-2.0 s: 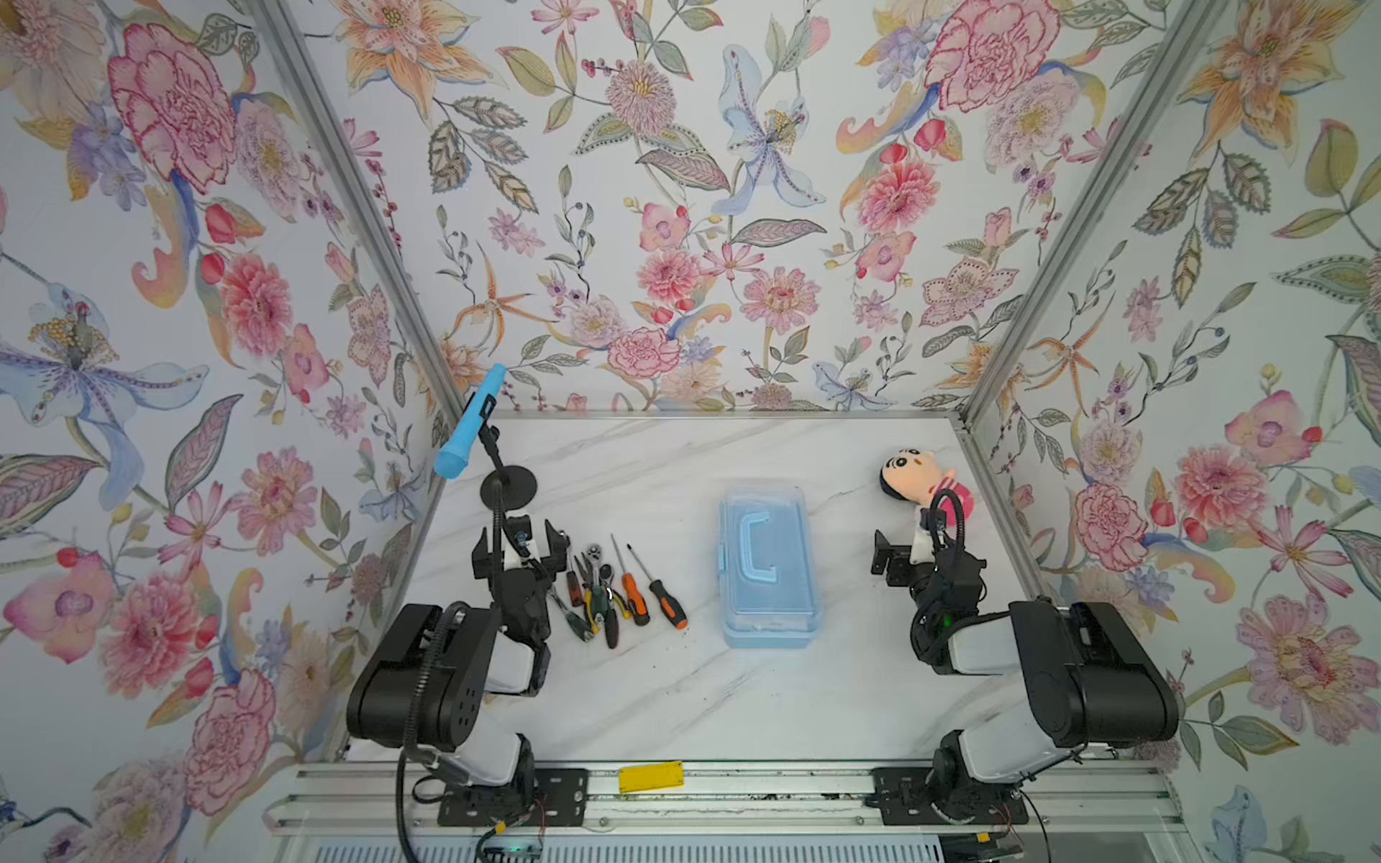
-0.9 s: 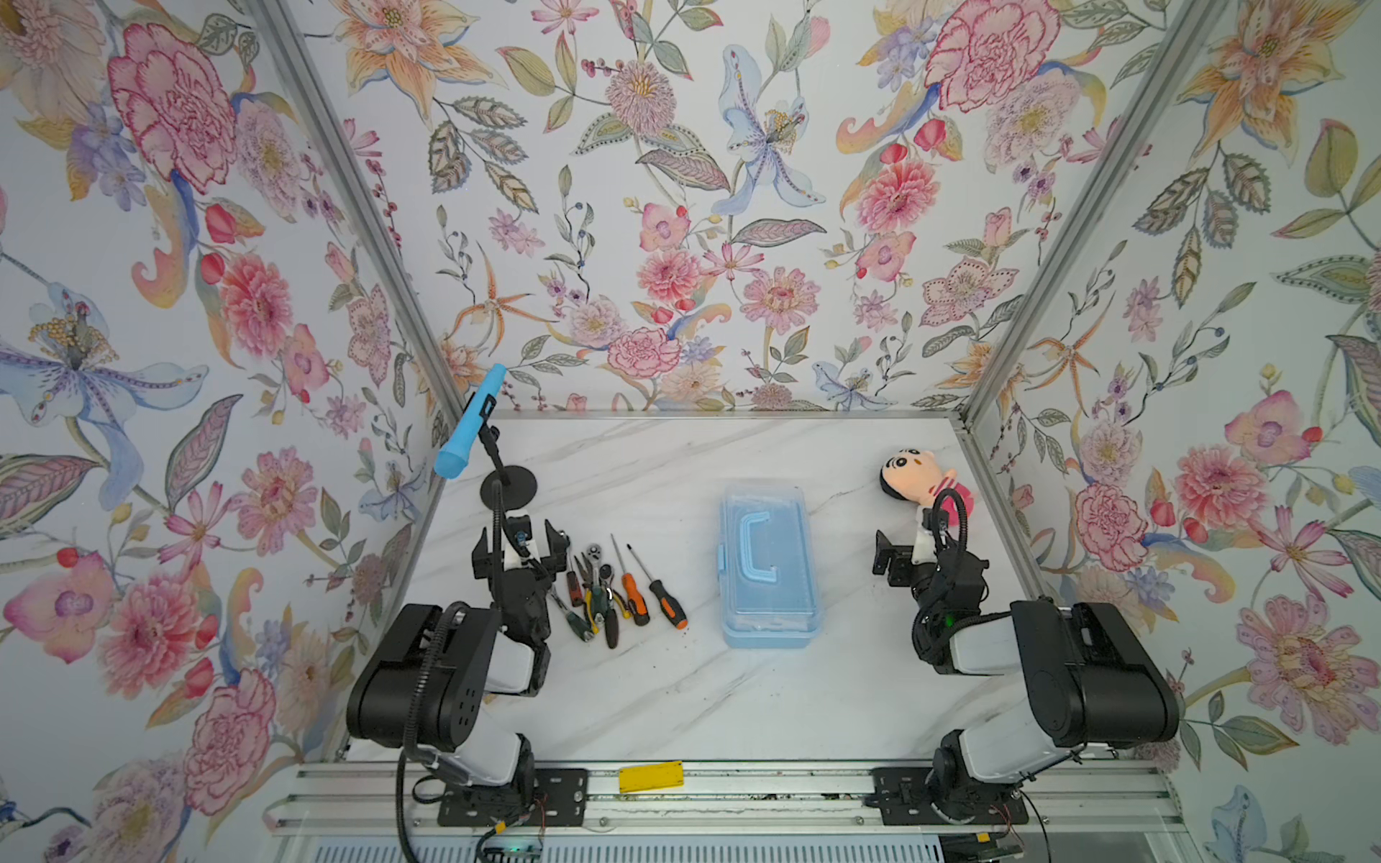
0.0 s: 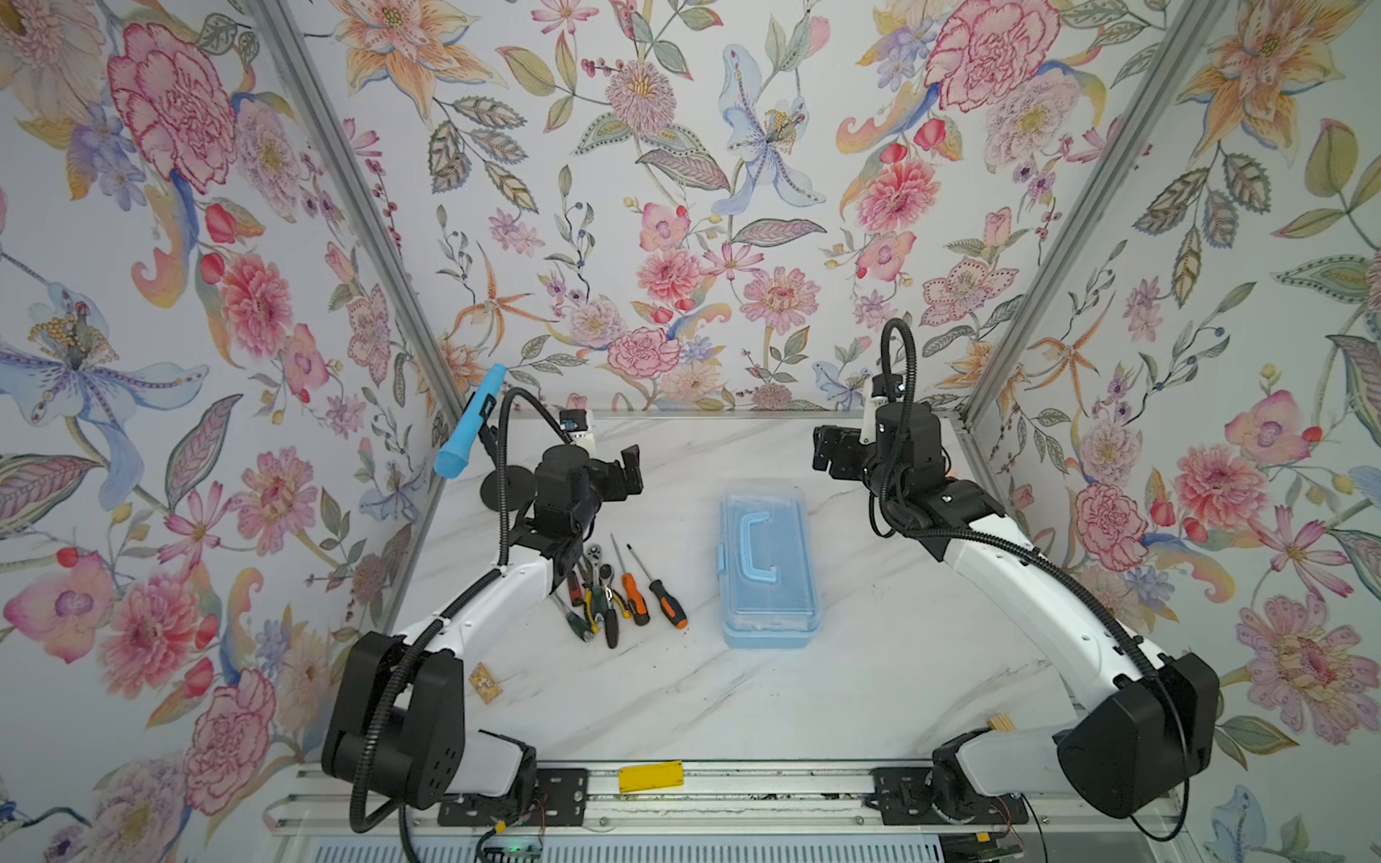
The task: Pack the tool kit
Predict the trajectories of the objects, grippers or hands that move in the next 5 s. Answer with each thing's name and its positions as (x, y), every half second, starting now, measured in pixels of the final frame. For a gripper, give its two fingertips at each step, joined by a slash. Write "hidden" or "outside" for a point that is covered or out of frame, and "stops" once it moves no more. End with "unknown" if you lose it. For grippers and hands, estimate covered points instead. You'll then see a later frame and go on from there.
left gripper: (606, 457)/(637, 447) (671, 488)/(690, 483) (695, 529)/(712, 522) (707, 538)/(721, 526) (712, 542)/(723, 529) (716, 542)/(727, 527) (721, 544)/(732, 524) (724, 538)/(739, 517) (724, 539)/(739, 520) (727, 535)/(742, 518) (724, 528)/(733, 505)
right gripper: (816, 429)/(852, 434) (757, 488)/(779, 468) (736, 542)/(755, 518) (734, 547)/(752, 525) (729, 540)/(751, 526) (739, 535)/(754, 529) (751, 533)/(757, 526) (769, 519)/(774, 512) stops

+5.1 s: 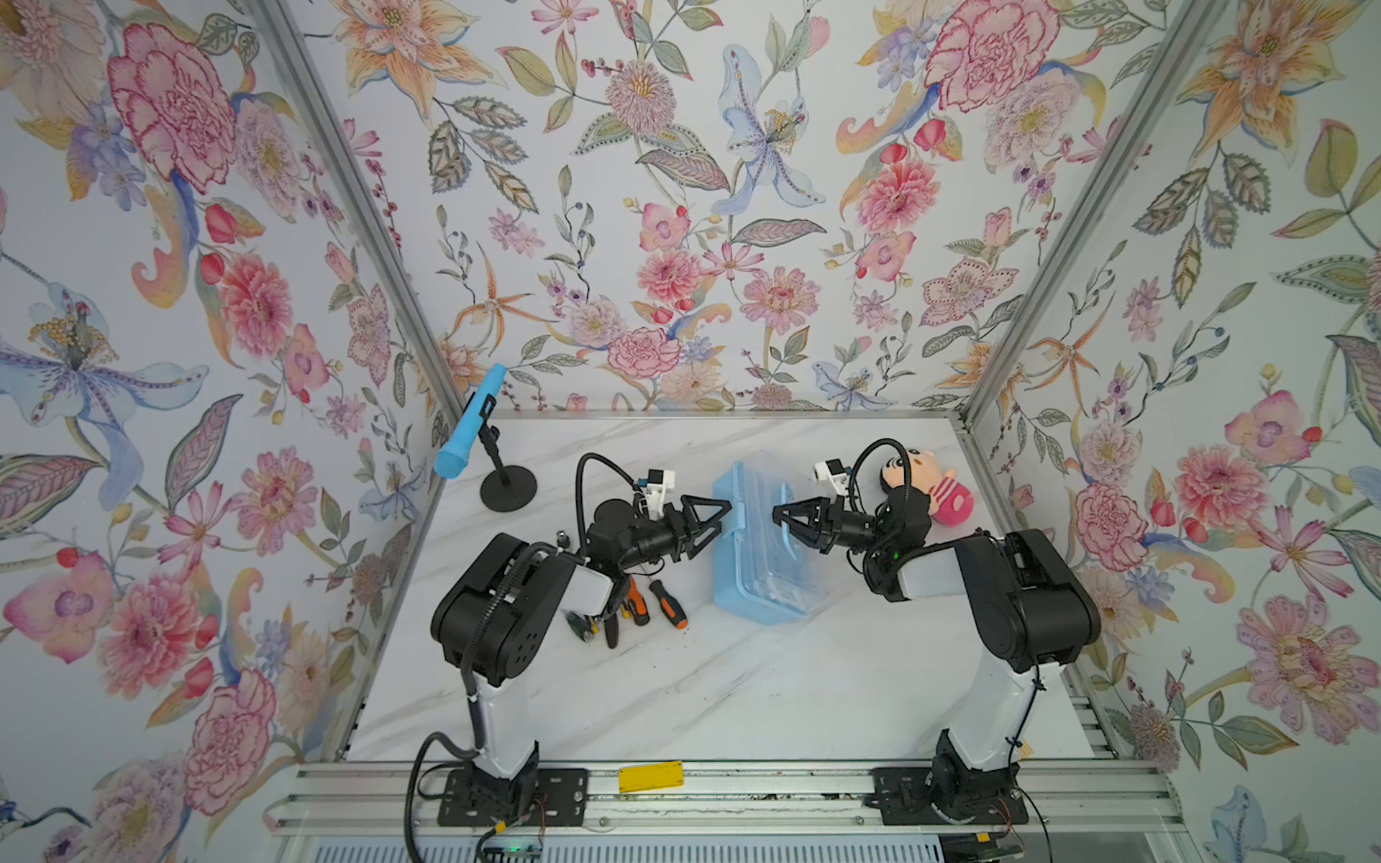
blue toolbox with clear lid: (766, 544) (764, 537) (766, 537) (766, 533) (736, 520) (736, 513) (747, 513) (759, 529) (759, 545) stops
left gripper: (723, 526)/(732, 503) (721, 526)/(725, 498) (721, 526)/(725, 498) (727, 509)/(732, 483) (717, 473)/(710, 454) (712, 484)/(707, 466) (719, 504)/(717, 484) (722, 514)/(725, 496) (729, 515)/(733, 500) (745, 512)/(749, 502) (767, 504)/(772, 495)
right gripper: (773, 513)/(777, 507) (770, 511)/(775, 505) (770, 509)/(775, 503) (773, 505)/(777, 498) (779, 553)/(782, 544) (791, 535)/(794, 528) (799, 516)/(804, 509) (801, 518)/(806, 511) (800, 529)/(804, 523) (798, 537)/(803, 531) (808, 523)/(813, 516)

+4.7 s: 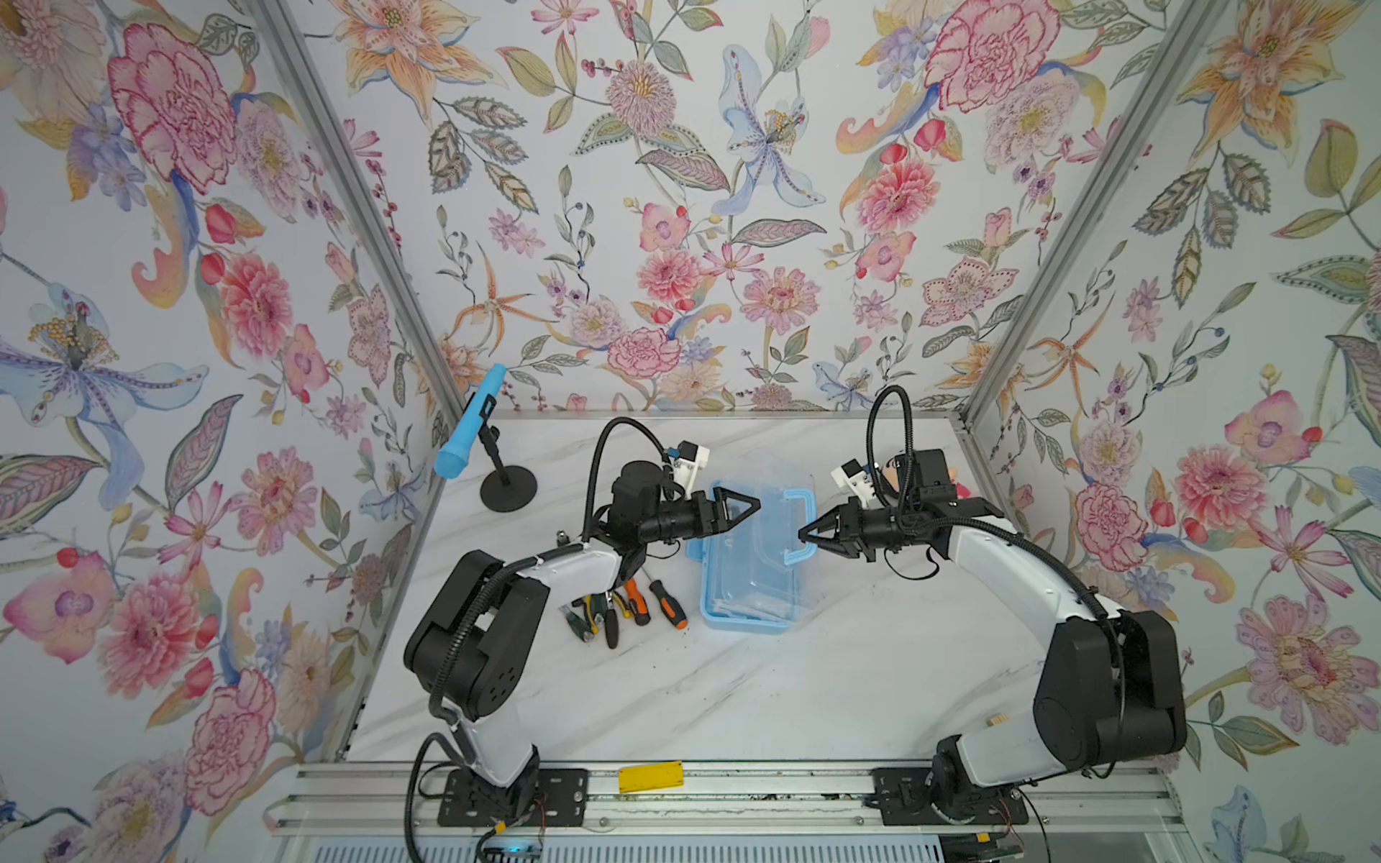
green-handled ratchet: (570, 615) (570, 615) (570, 615) (570, 615) (570, 615) (570, 615) (570, 615) (570, 615) (567, 614) (574, 601) (639, 548)
left gripper: (755, 509)/(760, 501) (776, 501)/(780, 492) (808, 498)/(813, 490) (796, 499)/(801, 489) (692, 525)/(703, 514) (587, 573)/(606, 570) (556, 598)/(584, 594) (551, 613)/(582, 605) (555, 613)/(576, 608) (567, 597)/(580, 595) (632, 547)/(645, 544)
right gripper: (798, 537)/(803, 531) (814, 513)/(820, 507) (844, 511)/(856, 503) (833, 513)/(852, 501) (760, 517)/(779, 500) (711, 528)/(726, 508) (704, 523)/(719, 504) (709, 517)/(725, 496) (712, 521)/(730, 498) (714, 524)/(732, 501) (729, 513)/(746, 492)

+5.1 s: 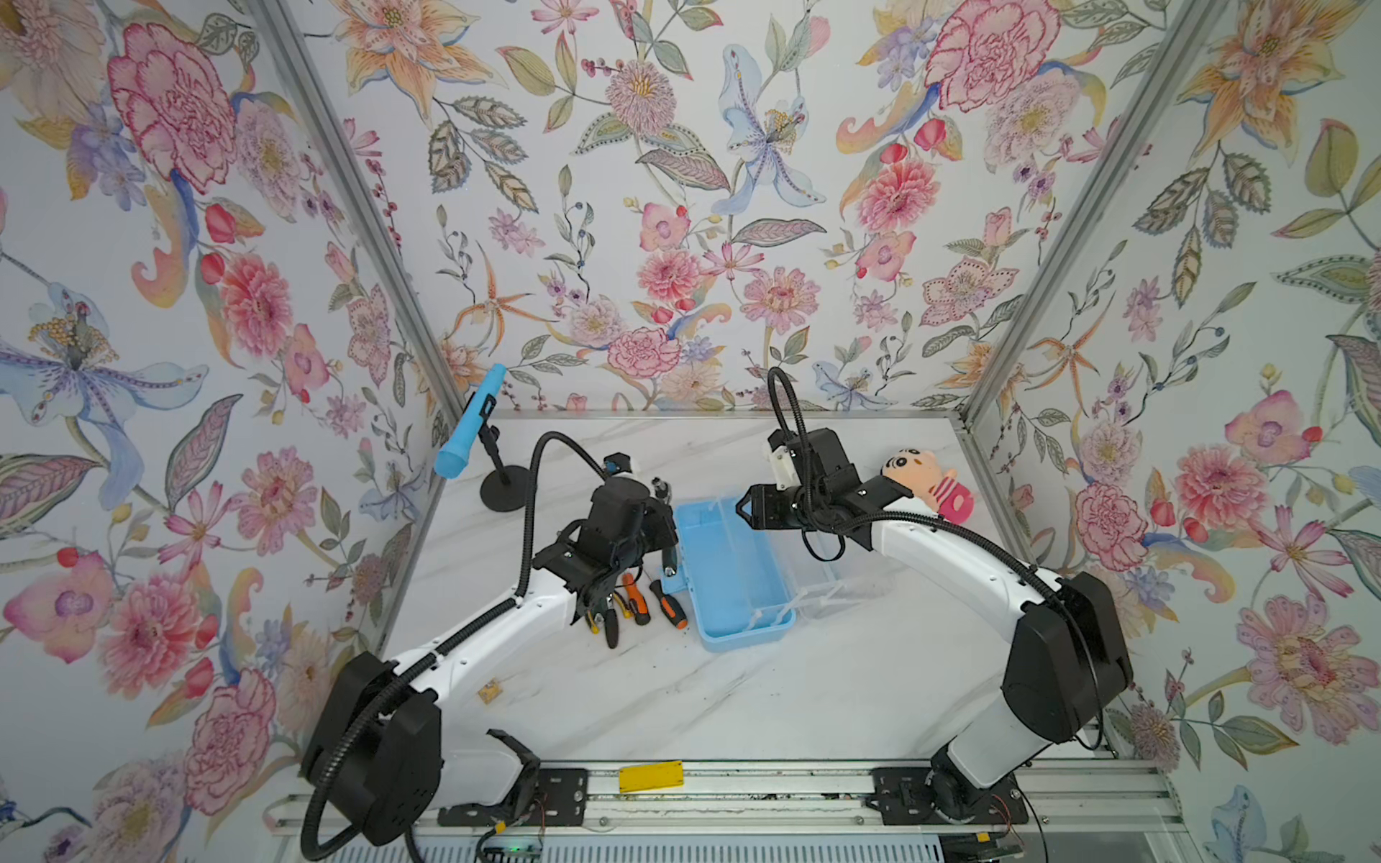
green-handled ratchet: (667, 529) (709, 561) (724, 563) (722, 570) stops
red-handled ratchet: (570, 570) (570, 570) (570, 570) (570, 570) (570, 570) (570, 570) (569, 570) (568, 570) (573, 553) (624, 507) (719, 544)
left gripper: (660, 529)/(673, 526) (703, 559)/(716, 557) (717, 561)/(730, 559) (711, 564)/(732, 558) (650, 558)/(674, 552) (592, 568)/(617, 561) (559, 578)/(584, 572) (560, 575)/(577, 572) (566, 557)/(580, 553) (617, 513)/(630, 509) (710, 542)/(723, 537)

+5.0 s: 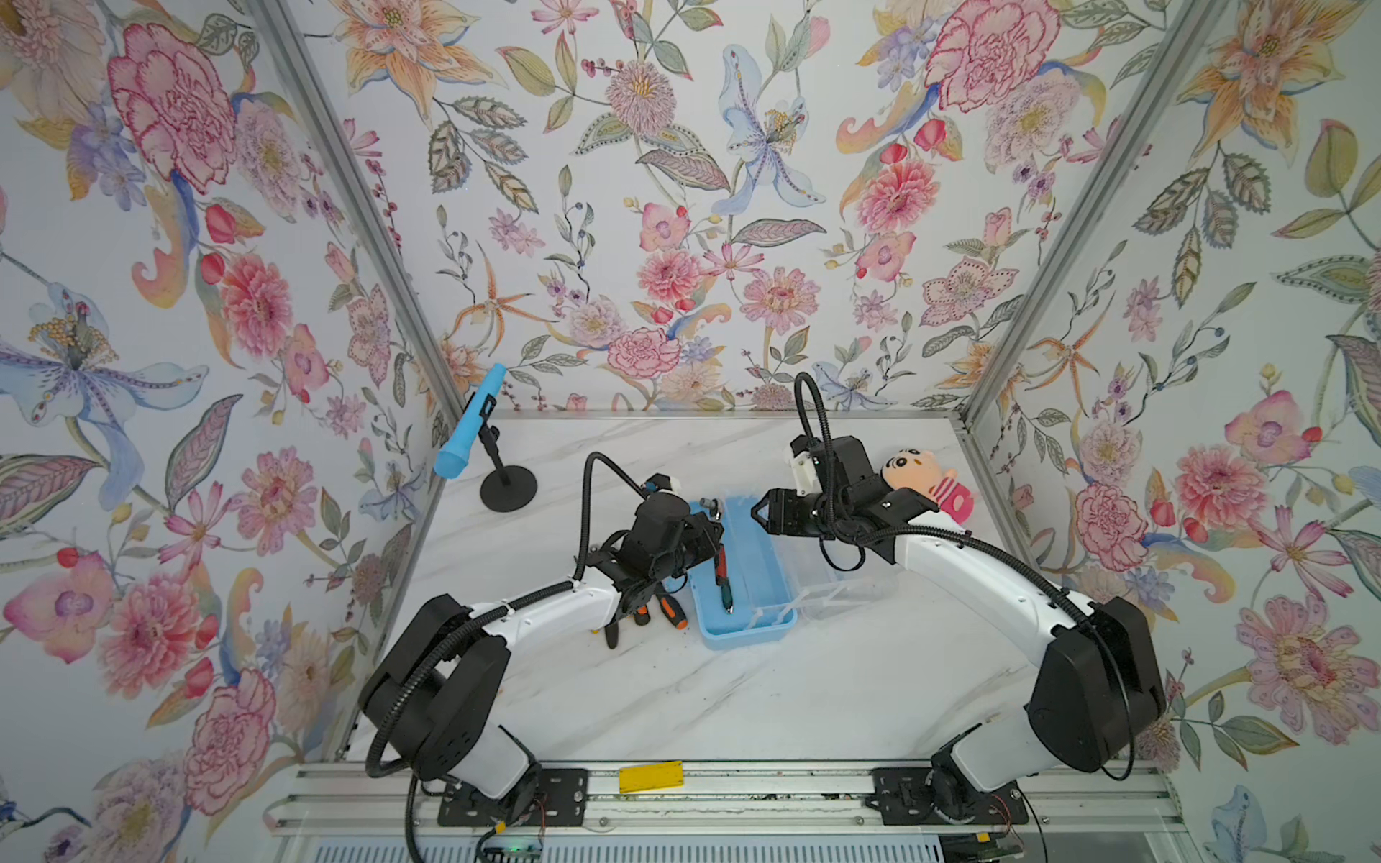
red-handled ratchet: (719, 544) (719, 563) (733, 573) stops
silver ratchet wrench: hidden (598, 578) hidden hidden hidden hidden (598, 578) (599, 574) (628, 545) (686, 542) (719, 565)
left gripper: (710, 542)/(723, 537) (710, 561)/(723, 559) (657, 553)/(676, 548) (612, 558)/(635, 552) (590, 581)/(614, 574) (590, 588)/(610, 584) (592, 584)/(608, 581) (593, 579)/(606, 577) (622, 550)/(636, 548) (680, 546)/(693, 544) (714, 566)/(727, 562)

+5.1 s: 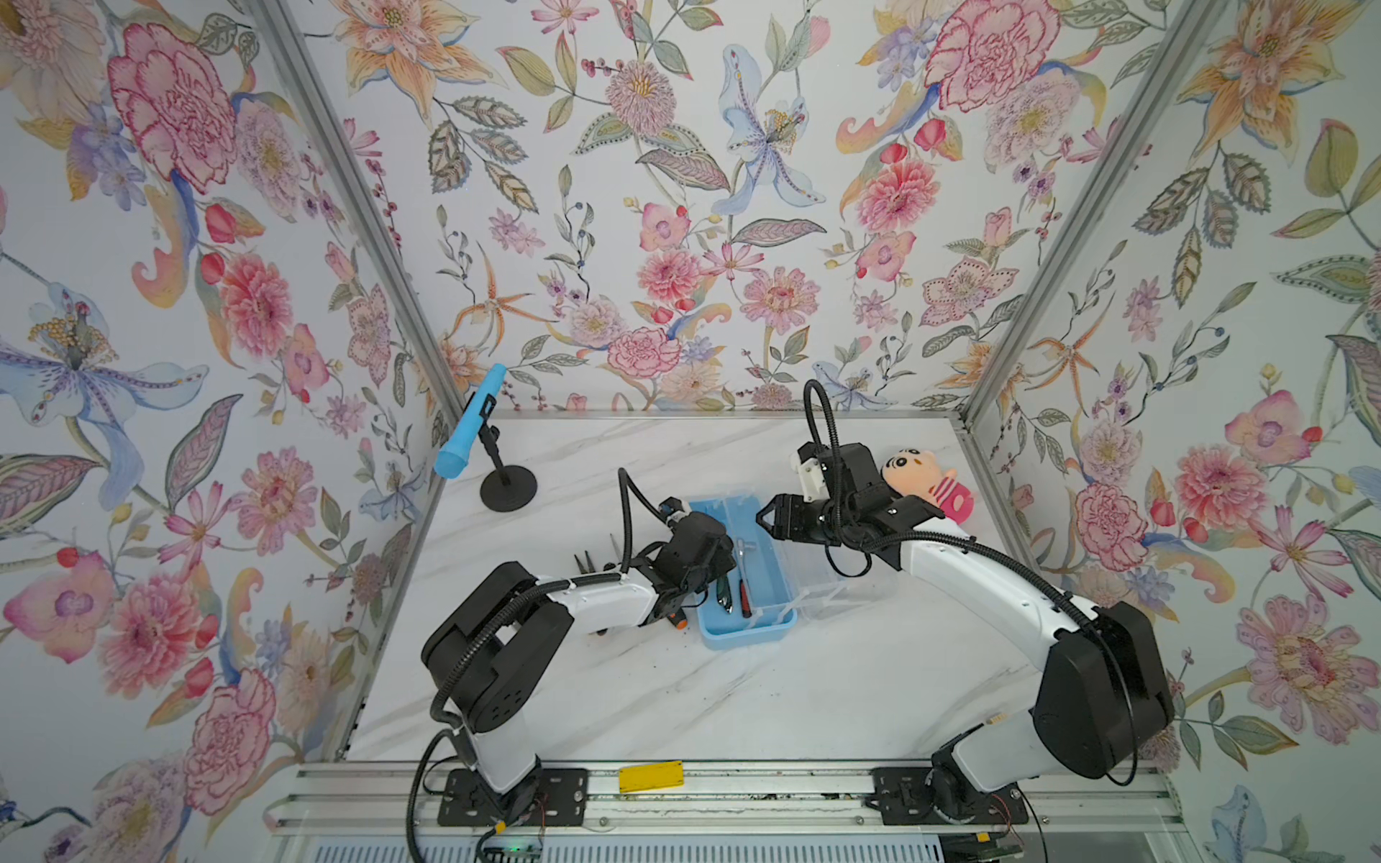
silver ratchet wrench: (721, 570) (738, 565) (751, 563) stops
black-handled ratchet: (604, 593) (604, 593) (604, 593) hidden (604, 593) (610, 592) (613, 590) (615, 581) (628, 564) (662, 552) (721, 563)
left gripper: (716, 570)/(729, 565) (727, 565)/(744, 559) (719, 529)/(738, 522) (651, 562)/(673, 557) (611, 588)/(636, 584) (604, 595)/(626, 593) (607, 592)/(622, 590) (610, 581)/(623, 579) (623, 564)/(637, 562) (656, 551)/(671, 549) (714, 561)/(727, 559)

